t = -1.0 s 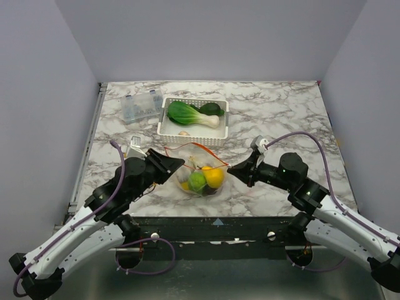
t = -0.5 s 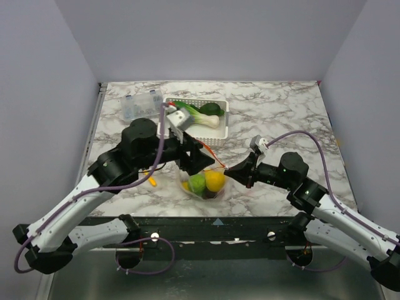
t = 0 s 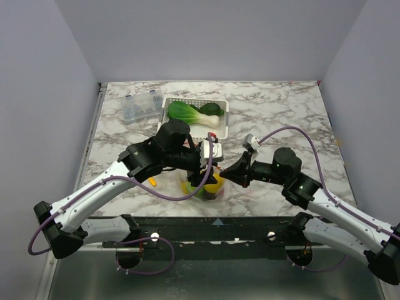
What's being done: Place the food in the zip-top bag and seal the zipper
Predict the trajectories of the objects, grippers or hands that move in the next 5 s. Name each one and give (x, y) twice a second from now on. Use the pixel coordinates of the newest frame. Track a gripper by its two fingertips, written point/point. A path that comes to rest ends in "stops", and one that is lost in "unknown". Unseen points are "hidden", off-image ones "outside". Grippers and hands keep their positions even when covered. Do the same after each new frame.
clear zip-top bag of food: (199, 179) (199, 179) (199, 180) (199, 182) (199, 184) (201, 181) (220, 176) (234, 164) (248, 151) (263, 148) (269, 148)
robot's left gripper: (218, 166)/(218, 182) (226, 167)/(225, 176) (225, 171)/(225, 172) (216, 167)/(217, 168) (212, 166)/(213, 167) (212, 163)/(213, 164) (195, 166)/(195, 167) (187, 162)/(191, 170) (174, 142)/(185, 155) (159, 139)/(173, 152) (132, 136)/(154, 151)
robot's right gripper: (220, 174)/(220, 174) (220, 174)/(220, 174) (220, 174)/(220, 174) (223, 169)/(223, 169) (214, 174)/(217, 166) (217, 160)/(217, 160) (243, 151)/(243, 151) (249, 150)/(249, 150) (278, 146)/(278, 146) (292, 163)/(294, 165) (293, 135)/(309, 149)

